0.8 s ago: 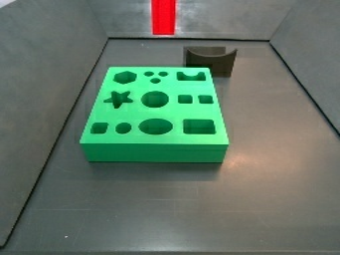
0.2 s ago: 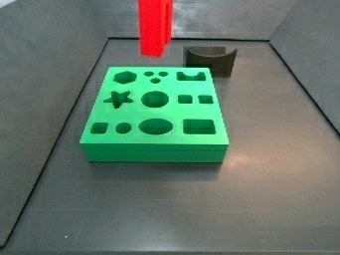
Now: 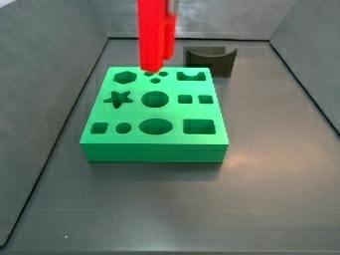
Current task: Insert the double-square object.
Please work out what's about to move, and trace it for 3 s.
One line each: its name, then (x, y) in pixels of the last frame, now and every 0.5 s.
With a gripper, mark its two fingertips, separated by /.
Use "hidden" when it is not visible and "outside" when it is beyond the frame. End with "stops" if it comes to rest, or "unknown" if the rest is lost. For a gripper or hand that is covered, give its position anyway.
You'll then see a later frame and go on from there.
red double-square peg: (156, 30) (168, 46) (176, 53) (184, 60) (192, 70) (198, 80) (194, 93)
robot gripper: (173, 14)/(153, 10) (181, 44)/(165, 38) (186, 52)/(174, 46) (191, 61)/(183, 53) (196, 72)/(193, 63) (201, 82)/(199, 73) (197, 96)/(195, 86)

